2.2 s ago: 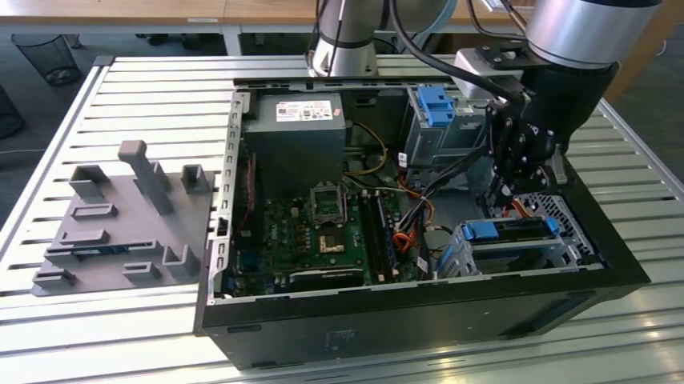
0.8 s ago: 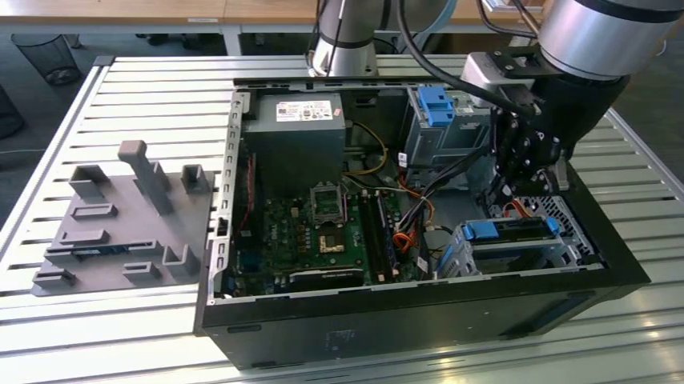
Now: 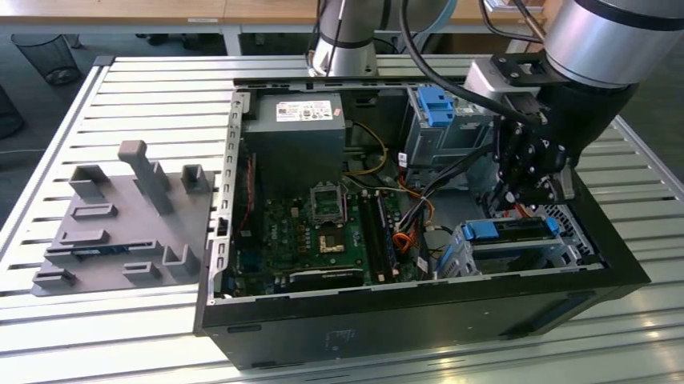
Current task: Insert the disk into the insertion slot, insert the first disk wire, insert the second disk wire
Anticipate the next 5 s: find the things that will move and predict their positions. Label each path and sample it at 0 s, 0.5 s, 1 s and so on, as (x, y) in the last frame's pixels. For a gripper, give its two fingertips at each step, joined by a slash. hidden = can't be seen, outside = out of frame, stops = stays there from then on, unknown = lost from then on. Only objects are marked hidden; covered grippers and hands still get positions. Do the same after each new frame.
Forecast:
gripper: (500, 202)/(502, 206) (501, 205)/(503, 208) (502, 207)/(504, 210) (504, 209)/(505, 213) (505, 213)/(507, 217) (506, 214)/(507, 217) (506, 215)/(508, 218) stops

